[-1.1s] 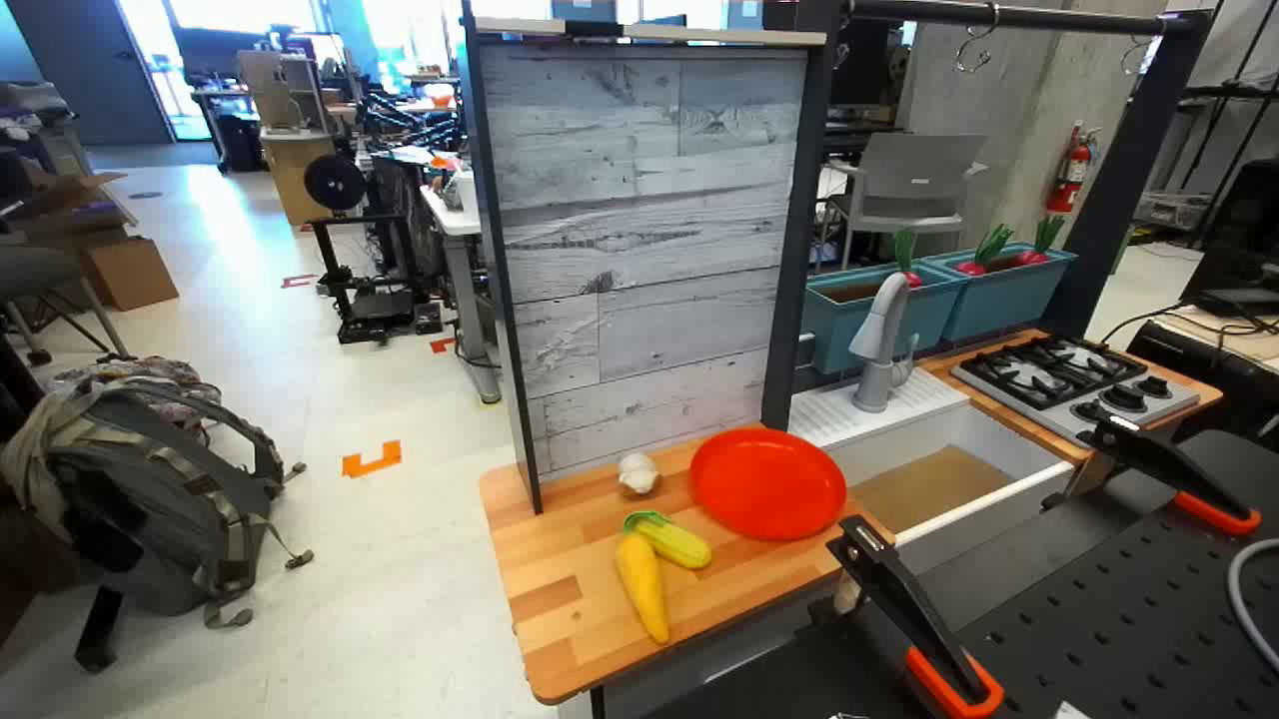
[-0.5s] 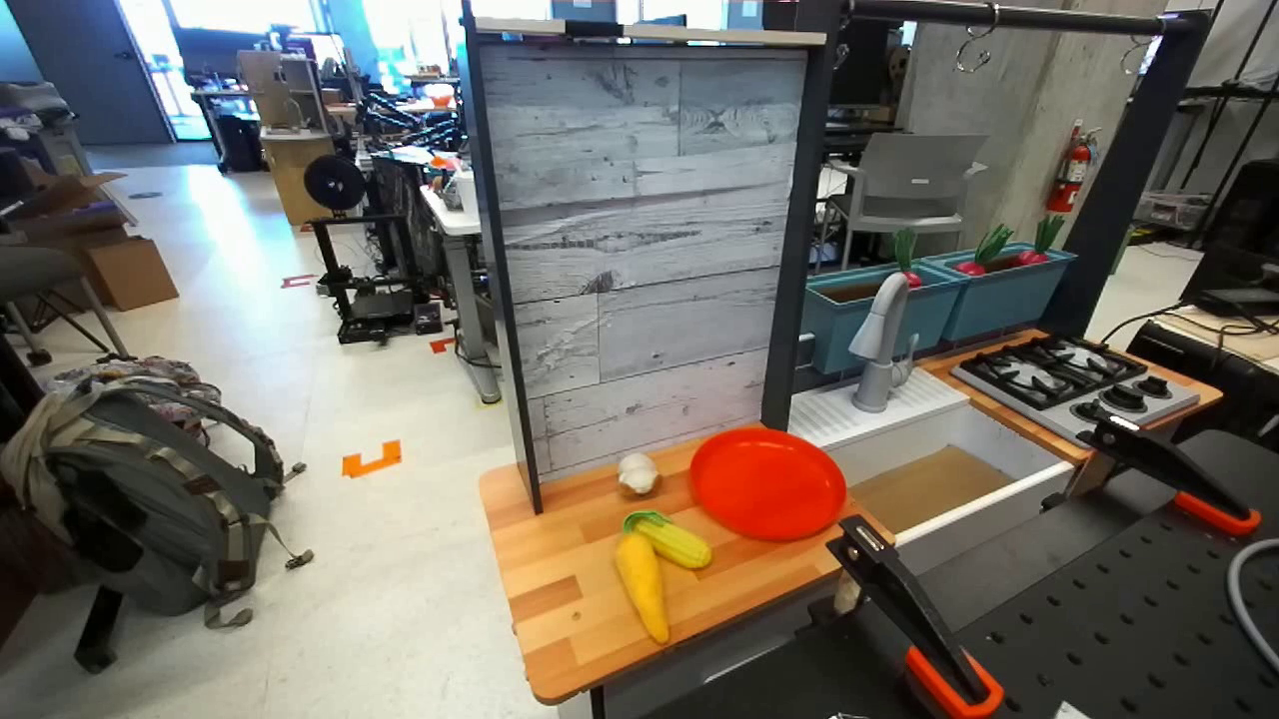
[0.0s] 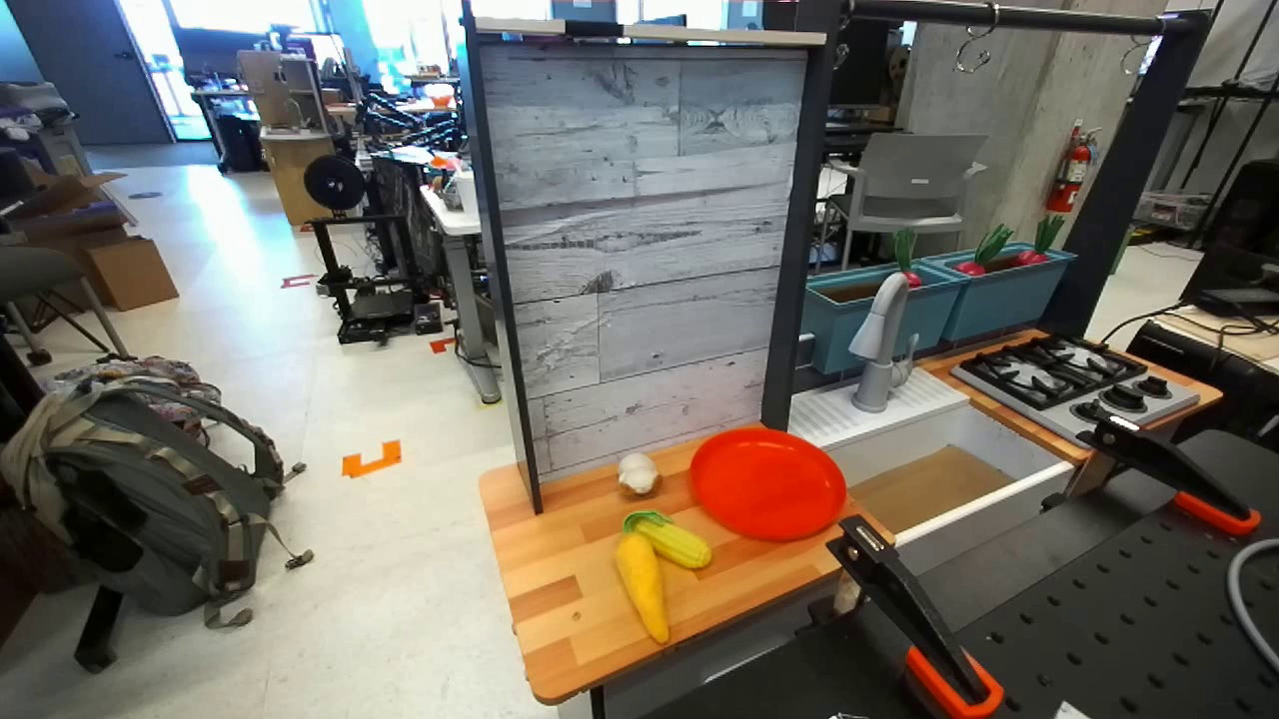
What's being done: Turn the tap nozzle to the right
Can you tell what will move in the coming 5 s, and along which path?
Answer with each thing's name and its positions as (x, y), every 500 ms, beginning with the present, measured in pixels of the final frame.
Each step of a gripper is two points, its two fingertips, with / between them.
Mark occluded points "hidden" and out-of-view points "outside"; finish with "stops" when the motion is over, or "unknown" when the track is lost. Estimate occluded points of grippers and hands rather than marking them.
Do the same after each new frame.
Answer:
gripper: outside outside (995, 148)/(913, 139) (939, 210)/(863, 189) (953, 239)/(881, 216) (935, 272)/(865, 251) (923, 307)/(854, 288) (906, 323)/(856, 311) (891, 322)/(873, 318) (897, 323)/(879, 320) (930, 325)/(912, 323)

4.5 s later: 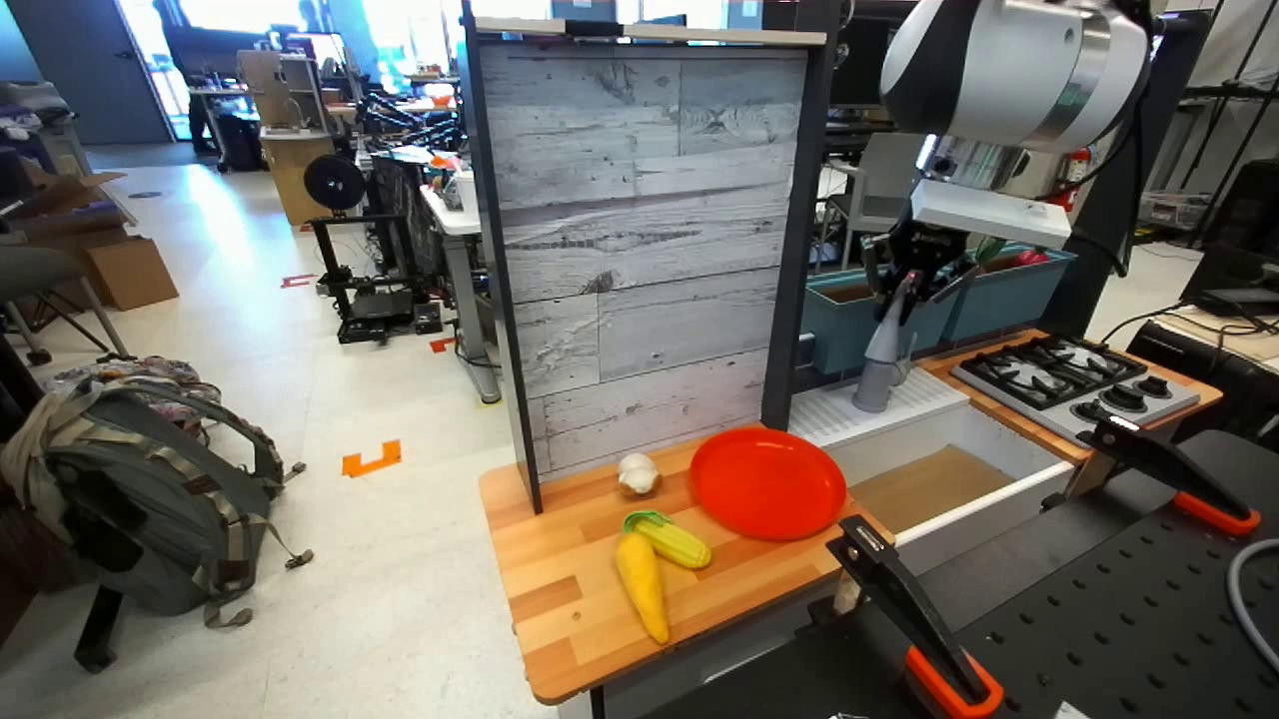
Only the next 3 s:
gripper: (898, 323)/(880, 320) (932, 324)/(914, 323) (952, 316)/(936, 316) (960, 314)/(942, 316) (995, 300)/(948, 309) (1026, 276)/(976, 291) (1037, 253)/(997, 271)

